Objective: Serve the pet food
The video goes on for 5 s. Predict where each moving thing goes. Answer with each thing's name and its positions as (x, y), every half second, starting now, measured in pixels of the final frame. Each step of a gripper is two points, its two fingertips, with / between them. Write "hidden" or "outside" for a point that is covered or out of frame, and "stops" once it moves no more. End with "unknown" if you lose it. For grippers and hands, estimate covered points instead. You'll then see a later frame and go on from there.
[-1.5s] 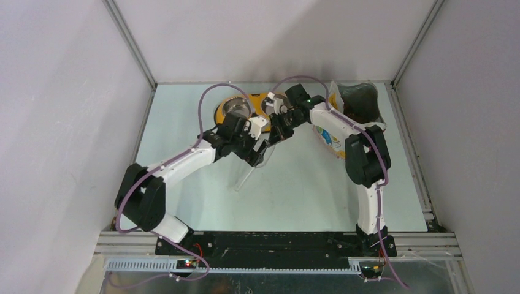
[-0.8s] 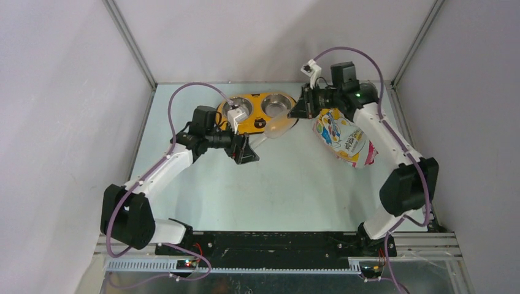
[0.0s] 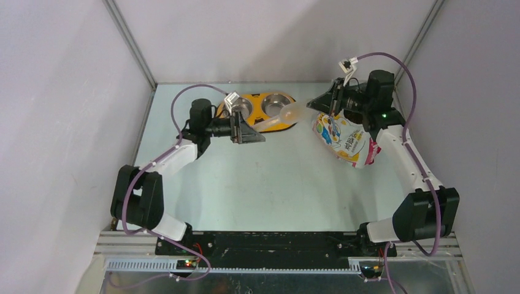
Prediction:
clear plastic scoop: (284, 117) (283, 116) (282, 115) (282, 115) (281, 115) (280, 115) (278, 116) (271, 112) (260, 122) stops
robot's left gripper: (260, 137)/(265, 139) (264, 124)/(262, 126) (263, 123)/(262, 123) (263, 124)/(263, 122) (263, 123)/(263, 122) (263, 124)/(263, 124) (262, 126)/(262, 126) (253, 122)/(255, 123) (241, 128)/(244, 130) (241, 133)/(243, 135) (241, 134)/(244, 136)
robot's right gripper: (307, 104)/(307, 104) (305, 105)/(306, 105) (302, 106)/(303, 106) (298, 106)/(298, 106) (298, 107)/(298, 107) (298, 107)/(298, 107) (297, 107)/(301, 105) (311, 100)/(319, 93) (359, 79)/(380, 75) (365, 100)/(379, 97) (369, 100)/(369, 100)

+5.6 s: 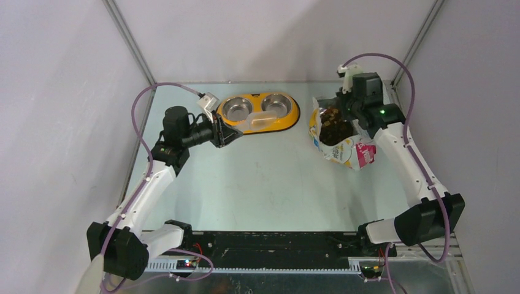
clear plastic scoop: (256, 123) (253, 119) (255, 116) (263, 125) (272, 132) (278, 136) hidden (291, 141) (291, 139) (285, 136) (286, 135)
printed pet food bag: (340, 134) (319, 140) (309, 142) (307, 142) (306, 143) (304, 144) (307, 145) (313, 145) stops
robot's left gripper: (239, 131)/(242, 133) (237, 130)/(240, 132) (235, 121)/(238, 123) (245, 132)/(248, 133) (255, 144)/(258, 145) (265, 147)/(268, 148) (273, 148)/(276, 148) (282, 151)/(283, 150) (276, 144)/(277, 144) (265, 141)/(266, 140) (266, 140)/(266, 139)
robot's right gripper: (343, 109)/(343, 109) (312, 117)/(312, 117) (297, 118)/(297, 118) (296, 117)/(296, 117) (291, 124)/(291, 124) (285, 133)/(285, 133) (292, 131)/(292, 131) (302, 133)/(302, 133) (314, 130)/(314, 130) stops

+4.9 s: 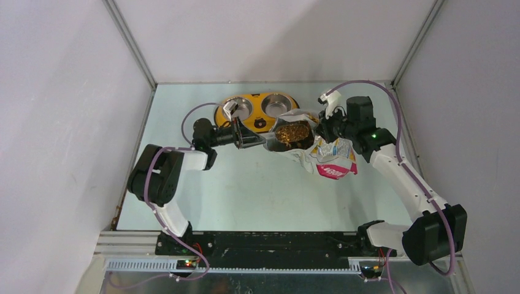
clear plastic scoop: (286, 135) (285, 136) (284, 137) (282, 137) (280, 138) (281, 137) (280, 135) (279, 133) (278, 130) stops
robot's left gripper: (266, 140)/(266, 139) (266, 142)/(266, 140) (265, 141)/(265, 139) (264, 140)/(264, 138) (262, 142)/(262, 140) (262, 141)/(262, 139) (263, 133)/(263, 131) (261, 136)/(261, 134) (259, 135)/(258, 133) stops
robot's right gripper: (315, 130)/(315, 130) (316, 129)/(316, 129) (316, 128)/(316, 128) (320, 126)/(320, 126) (322, 125)/(322, 125) (318, 128)/(318, 128) (309, 133)/(309, 133) (317, 129)/(317, 129) (322, 127)/(322, 127) (325, 125)/(325, 125) (328, 122)/(328, 122)

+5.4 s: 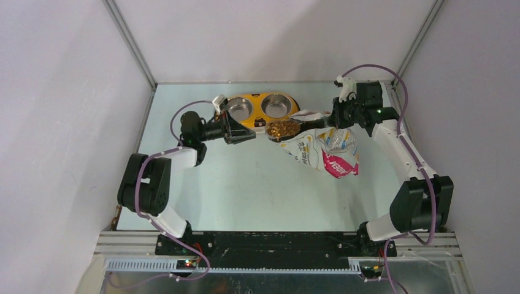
clear plastic scoop: (275, 130) (271, 125) (266, 120) (261, 116) (253, 111) (246, 105) (240, 102) (236, 101) (232, 102) (229, 105) (228, 108)
robot's left gripper: (255, 134)/(255, 133) (252, 132)/(251, 130) (246, 127)/(245, 125) (242, 124)/(241, 122) (236, 120)/(235, 118) (230, 113)/(229, 111) (226, 110)/(225, 107) (222, 108)/(222, 106) (219, 111)/(219, 109) (217, 113)/(217, 111) (217, 117)/(217, 114)

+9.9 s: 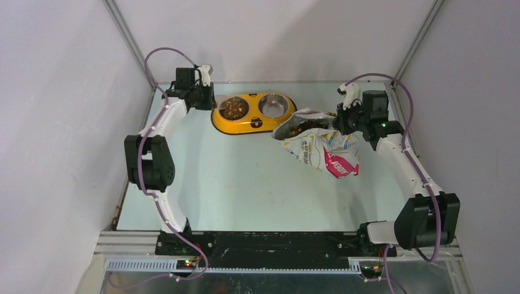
clear plastic scoop: (223, 103) (221, 99) (221, 93) (225, 89) (230, 85) (258, 85) (281, 111) (284, 119) (287, 123) (292, 128) (296, 133)
robot's left gripper: (213, 106)/(217, 106) (213, 103)/(217, 104) (214, 99)/(218, 99) (216, 97)/(221, 98) (222, 93)/(226, 93) (241, 91)/(245, 93) (265, 113)/(268, 116) (266, 122)/(269, 125) (270, 124)/(273, 127) (273, 133)/(277, 137) (278, 138)/(282, 141)
robot's right gripper: (335, 124)/(335, 124) (335, 124)/(335, 124) (335, 124)/(335, 124) (334, 124)/(334, 124) (334, 124)/(334, 124) (334, 124)/(334, 124) (334, 124)/(334, 124) (336, 121)/(336, 121) (327, 125)/(327, 125) (323, 126)/(323, 126) (320, 126)/(320, 126)

